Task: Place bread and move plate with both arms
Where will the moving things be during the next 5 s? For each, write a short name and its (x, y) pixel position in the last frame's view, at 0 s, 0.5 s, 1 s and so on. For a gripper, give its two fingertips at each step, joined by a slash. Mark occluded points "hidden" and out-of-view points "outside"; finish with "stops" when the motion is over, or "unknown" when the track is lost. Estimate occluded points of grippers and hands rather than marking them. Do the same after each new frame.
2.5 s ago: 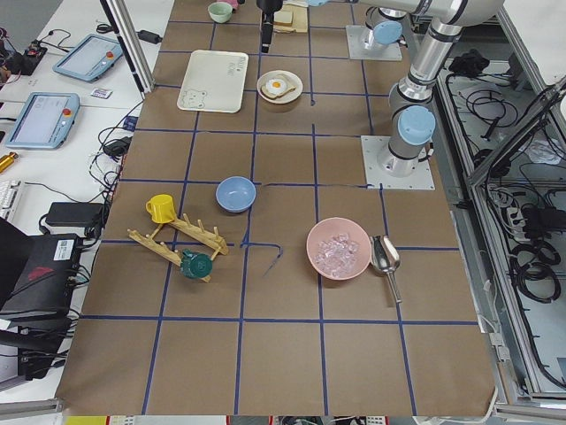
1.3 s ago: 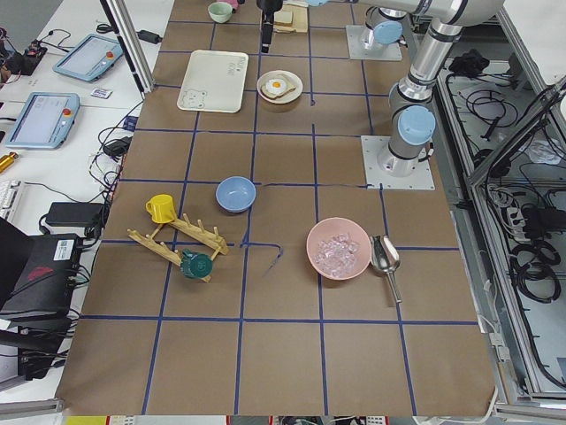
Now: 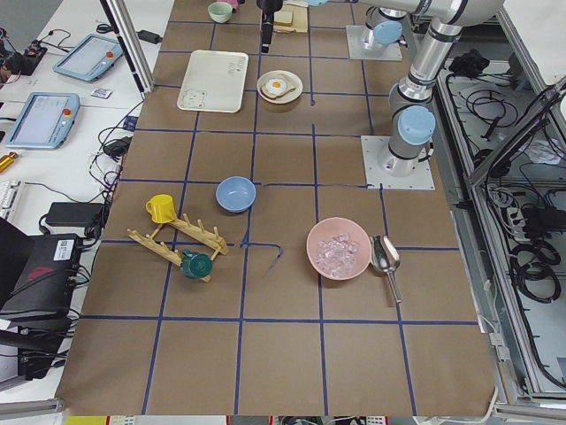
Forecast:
robot's left gripper: (265, 54)/(265, 36) (265, 54)/(265, 36) (265, 53)/(266, 35) (265, 53)/(266, 36) (271, 55)/(271, 37) (272, 58)/(272, 41) (272, 71)/(271, 54) (277, 81)/(274, 64) (281, 85)/(277, 69) (274, 78)/(272, 60) (270, 61)/(270, 43)
robot's right gripper: outside outside outside (273, 8)/outside (267, 20)/(272, 9) (268, 23)/(272, 14) (272, 23)/(274, 15) (274, 25)/(276, 17) (275, 27)/(278, 20) (277, 26)/(278, 24) (278, 20)/(278, 20)

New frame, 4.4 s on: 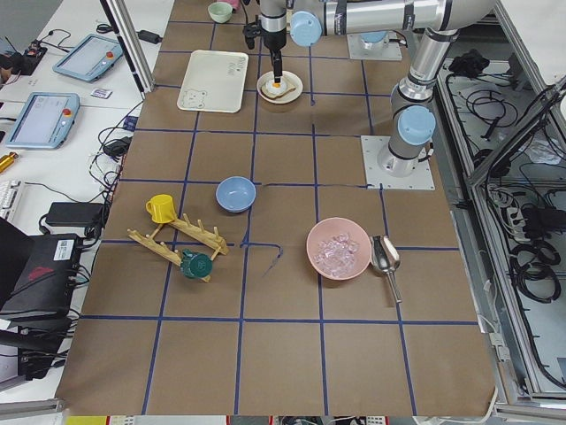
plain bread slice: hidden hidden (281, 17) hidden (278, 40) (279, 51) (280, 64) (281, 78) (282, 83) stops
robot's left gripper: (278, 83)/(275, 66) (270, 63)/(270, 45) (274, 62)/(273, 44) (278, 64)/(277, 47) (278, 64)/(277, 46) (278, 63)/(277, 46) (278, 64)/(277, 47) (280, 70)/(279, 53) (280, 78)/(278, 61) (281, 97)/(278, 80) (282, 108)/(278, 92)
robot's right gripper: (277, 26)/(278, 23) (277, 23)/(277, 22) (278, 14)/(278, 13) (274, 12)/(274, 12) (275, 36)/(276, 35) (278, 64)/(279, 64) (279, 74)/(279, 74) (274, 81)/(277, 77) (266, 72)/(275, 61) (258, 33)/(261, 22) (268, 4)/outside

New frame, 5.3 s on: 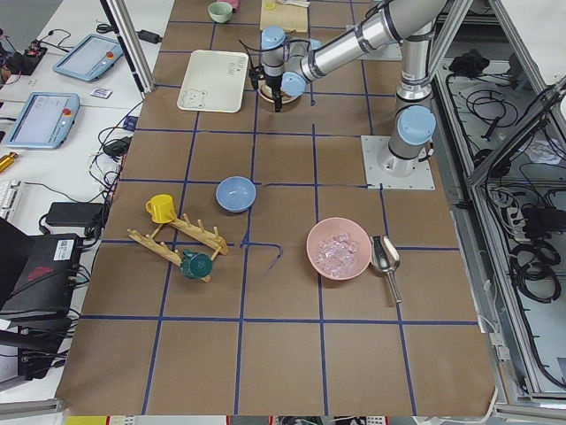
plain bread slice: (282, 83) (282, 83) (274, 81) (264, 78) (250, 73) (229, 69) (223, 74) (218, 79) stops
round cream plate: (279, 87) (279, 87) (271, 84) (262, 81) (247, 76) (227, 71) (220, 78) (215, 83) stops
toast with fried egg: (278, 87) (278, 87) (269, 84) (260, 82) (245, 77) (225, 72) (218, 80) (213, 85) stops
robot's left gripper: (278, 112)/(275, 96) (279, 112)/(277, 100) (278, 107)/(278, 105) (271, 98)/(271, 97) (254, 90)/(254, 89) (230, 85)/(230, 84) (218, 92)/(218, 91) (218, 98)/(217, 96) (222, 96)/(221, 82) (247, 74)/(245, 55) (268, 55)/(267, 37)

